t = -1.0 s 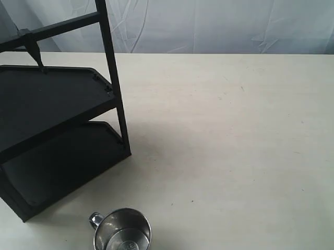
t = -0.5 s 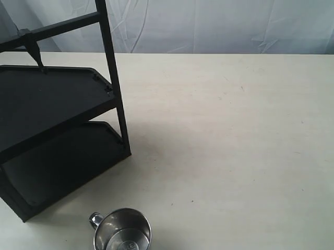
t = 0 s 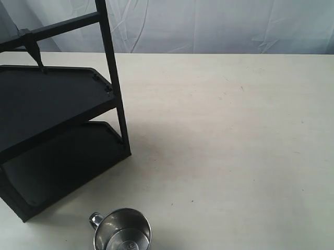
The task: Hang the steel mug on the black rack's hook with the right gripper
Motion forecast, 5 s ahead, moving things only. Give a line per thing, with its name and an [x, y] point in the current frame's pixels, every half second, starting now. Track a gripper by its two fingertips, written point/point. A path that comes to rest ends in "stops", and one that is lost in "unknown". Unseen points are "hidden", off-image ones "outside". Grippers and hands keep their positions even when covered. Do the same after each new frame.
steel mug: [122, 234] [122, 234] [122, 234] [122, 235] [123, 236] [116, 223] [59, 155] [55, 113] [54, 104] [56, 106] [57, 108]
robot's right gripper: outside [276, 138]/[276, 138] [156, 195]/[187, 186] [128, 231]/[162, 218] [140, 235]/[158, 228] [142, 228]/[144, 227] [91, 149]/[92, 149] [84, 118]/[85, 119] [82, 112]/[83, 113] [82, 112]/[83, 113] [84, 117]/[85, 117]

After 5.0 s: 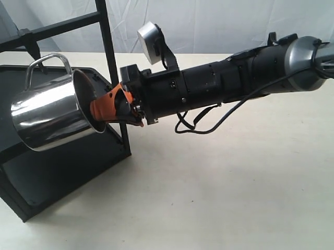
robot's right gripper: [84, 117]/[85, 117] [85, 123]/[86, 124] [82, 120]/[90, 127] [105, 111]/[114, 121] [159, 85]/[159, 85] outside outside outside outside outside outside

